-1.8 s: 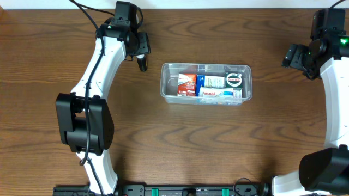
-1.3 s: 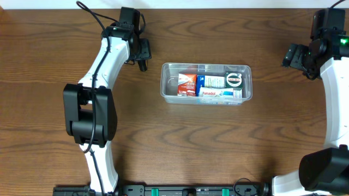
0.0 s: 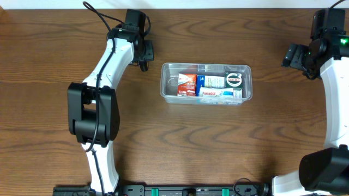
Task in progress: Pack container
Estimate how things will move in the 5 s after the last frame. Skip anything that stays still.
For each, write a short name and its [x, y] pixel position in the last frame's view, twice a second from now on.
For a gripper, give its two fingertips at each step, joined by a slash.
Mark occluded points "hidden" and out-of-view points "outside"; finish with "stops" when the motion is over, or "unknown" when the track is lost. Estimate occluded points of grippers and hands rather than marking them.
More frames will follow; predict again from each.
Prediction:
robot's left gripper: [137, 55]/[149, 54] [137, 57]/[146, 57] [137, 57]/[144, 57] [136, 59]/[143, 59] [132, 56]/[139, 56] [152, 57]/[160, 58] [163, 66]/[171, 66] [165, 74]/[173, 75] [168, 74]/[175, 74] [170, 84]/[178, 85] [172, 83]/[179, 84]

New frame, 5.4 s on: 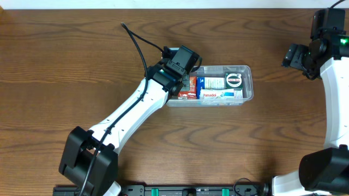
robot's left gripper: [170, 78]/[178, 78] [168, 77]/[175, 77] [164, 78]/[171, 78] [164, 78]/[172, 78] [164, 78]/[172, 78] [164, 78]/[172, 78] [167, 77]/[174, 78] [165, 78]/[176, 78] [165, 79]/[176, 79] [161, 67]/[173, 68] [121, 56]/[144, 55]

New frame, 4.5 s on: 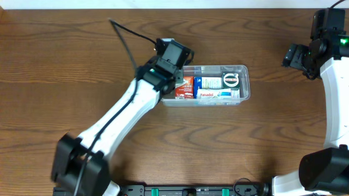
robot's left gripper: [161, 67]/[173, 68] [121, 56]/[144, 55] [97, 58]/[125, 52] stops
robot's right gripper: [291, 61]/[321, 72] [291, 61]/[321, 72] [291, 61]/[321, 72] [291, 61]/[321, 72] [293, 57]/[325, 69] [313, 71]/outside [345, 152]/outside [316, 150]/outside [305, 122]/[340, 126] [289, 102]/[320, 103] [277, 101]/[306, 101]

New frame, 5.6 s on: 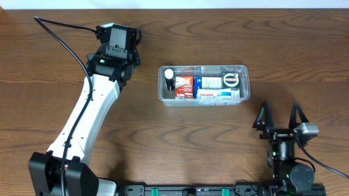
robot's left gripper: [97, 58]/[125, 52] [97, 58]/[125, 52] [97, 58]/[125, 52] [97, 58]/[125, 52] [95, 62]/[124, 56] [88, 104]/[116, 95] [78, 116]/[105, 104] [86, 115]/[114, 108] [89, 114]/[118, 110] stops
robot's right gripper: [266, 102]/[294, 102] [255, 108]/[282, 109] stops

